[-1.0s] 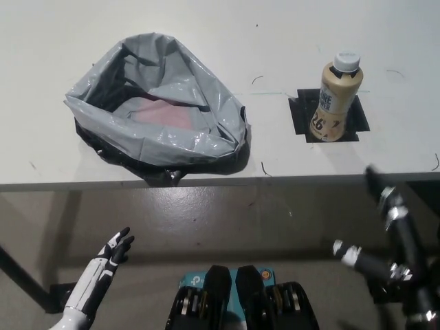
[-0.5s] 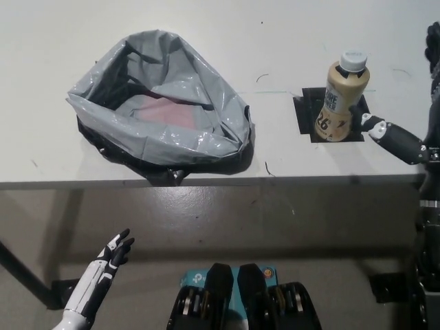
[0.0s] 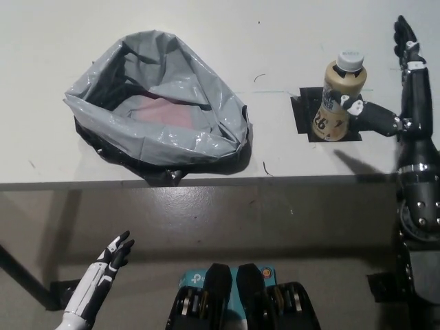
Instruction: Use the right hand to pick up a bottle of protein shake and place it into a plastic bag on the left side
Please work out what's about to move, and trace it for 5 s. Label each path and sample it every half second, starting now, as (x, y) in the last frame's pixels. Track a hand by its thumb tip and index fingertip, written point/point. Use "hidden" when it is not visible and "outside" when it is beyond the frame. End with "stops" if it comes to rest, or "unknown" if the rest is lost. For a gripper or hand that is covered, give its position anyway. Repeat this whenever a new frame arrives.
tan protein shake bottle: (339, 98) (339, 98) (339, 98) (334, 96) (332, 87) (326, 51) (186, 22) (134, 25) (148, 76) (151, 109) (151, 113)
left robot hand: (127, 249)/(128, 232) (128, 247)/(128, 231) (129, 243)/(129, 227) (130, 240)/(130, 223) (129, 235)/(130, 219) (130, 228)/(131, 211) (132, 228)/(133, 211) (133, 230)/(137, 208) (135, 228)/(141, 203) (140, 223)/(146, 197) (141, 226)/(148, 200)
right robot hand: (331, 94)/(401, 17) (320, 76)/(379, 2) (312, 65)/(366, 0) (306, 87)/(347, 31) (311, 103)/(343, 75) (304, 60)/(341, 48) (175, 39)/(201, 14) (139, 52)/(147, 8) (162, 84)/(155, 28) (156, 75)/(166, 22) (204, 45)/(241, 15)

